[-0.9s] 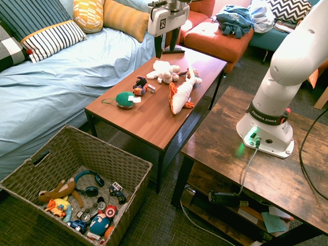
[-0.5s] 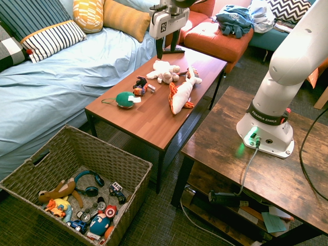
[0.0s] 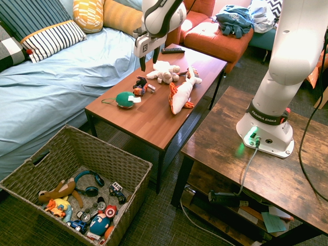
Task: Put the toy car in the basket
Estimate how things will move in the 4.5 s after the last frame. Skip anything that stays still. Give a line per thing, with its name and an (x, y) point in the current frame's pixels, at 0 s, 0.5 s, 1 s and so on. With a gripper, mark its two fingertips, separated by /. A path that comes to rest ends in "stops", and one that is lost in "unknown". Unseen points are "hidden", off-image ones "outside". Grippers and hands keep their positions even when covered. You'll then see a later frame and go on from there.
orange and black toy truck: (142, 87) (142, 87) (142, 87) (142, 87) (136, 88) (129, 83) (106, 81) (93, 129) (91, 164) (100, 187)
robot gripper: (143, 71)/(154, 64) (135, 83)/(145, 76) (136, 85)/(144, 79) (138, 87)/(144, 81) (139, 86)/(141, 83) (132, 80)/(134, 77) (108, 75)/(110, 72) (91, 123)/(94, 119) (81, 142)/(84, 137) (77, 137)/(81, 130)

